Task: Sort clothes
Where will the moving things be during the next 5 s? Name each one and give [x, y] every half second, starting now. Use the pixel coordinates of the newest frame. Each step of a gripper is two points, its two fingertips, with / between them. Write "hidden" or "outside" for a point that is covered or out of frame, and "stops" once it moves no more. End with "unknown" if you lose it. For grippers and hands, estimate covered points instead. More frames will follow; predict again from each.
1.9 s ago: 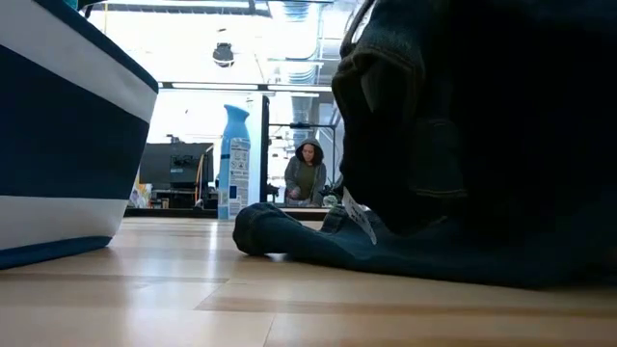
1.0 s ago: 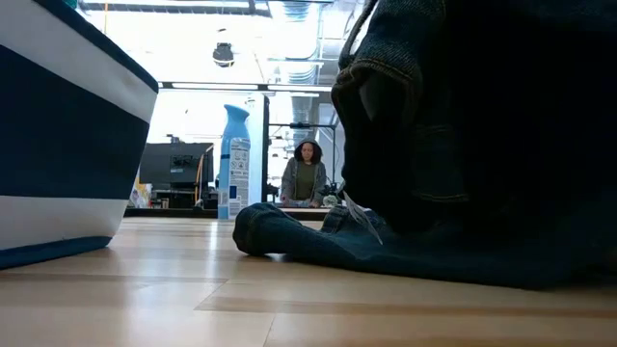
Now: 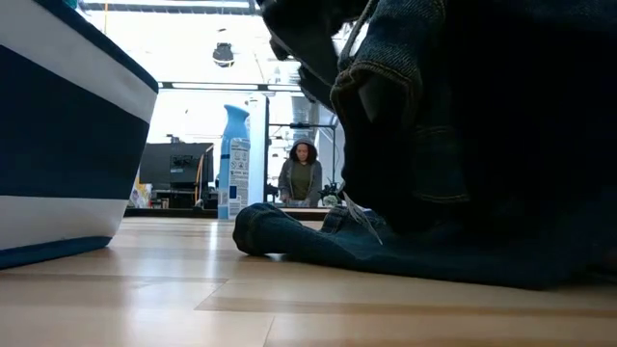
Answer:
dark blue jeans: [468, 152] [475, 143] [484, 138] [487, 139] [481, 149] [480, 149] [480, 149] [482, 150] [484, 149] [463, 84] [440, 14]
left gripper: [371, 130]/[357, 127] [423, 86]/[417, 88] outside outside outside [296, 132]/[303, 128] [311, 203]/[319, 195] [338, 233]/[344, 227] [345, 210]/[350, 206] outside outside

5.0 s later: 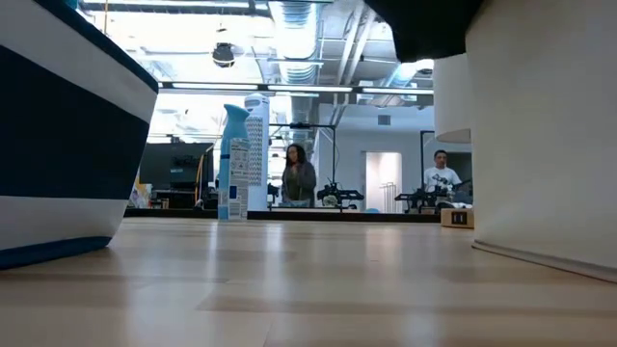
dark blue jeans: [439, 10] [441, 7] [444, 5] [445, 4] [458, 3] hidden hidden hidden hidden hidden hidden

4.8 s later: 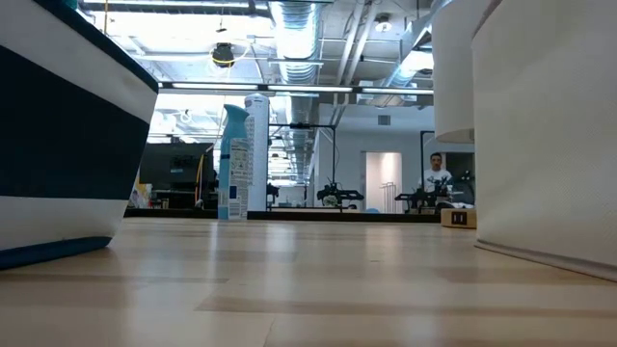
left gripper: outside outside outside outside outside outside outside outside outside [231, 70]/[178, 102] [202, 83]/[152, 112]
right gripper: outside outside outside outside outside outside outside outside outside [366, 29]/[409, 78] [408, 64]/[449, 102]

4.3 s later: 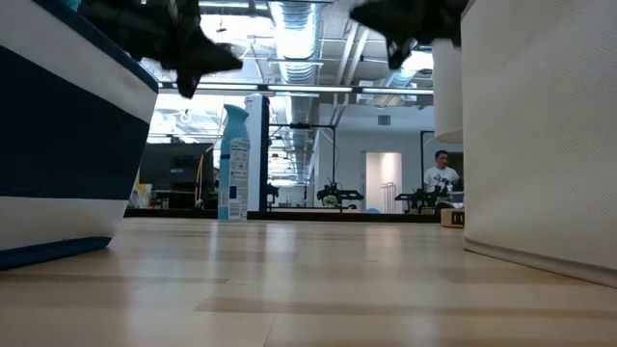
left gripper: [243, 65]/[188, 98] [214, 78]/[162, 108] [185, 91]/[136, 118] [167, 98]/[120, 123] [168, 99]/[120, 124] [169, 104]/[121, 128] [170, 113]/[122, 136] stops
right gripper: [349, 14]/[393, 68] [391, 50]/[433, 92] [434, 86]/[473, 116] outside outside outside outside outside outside outside outside

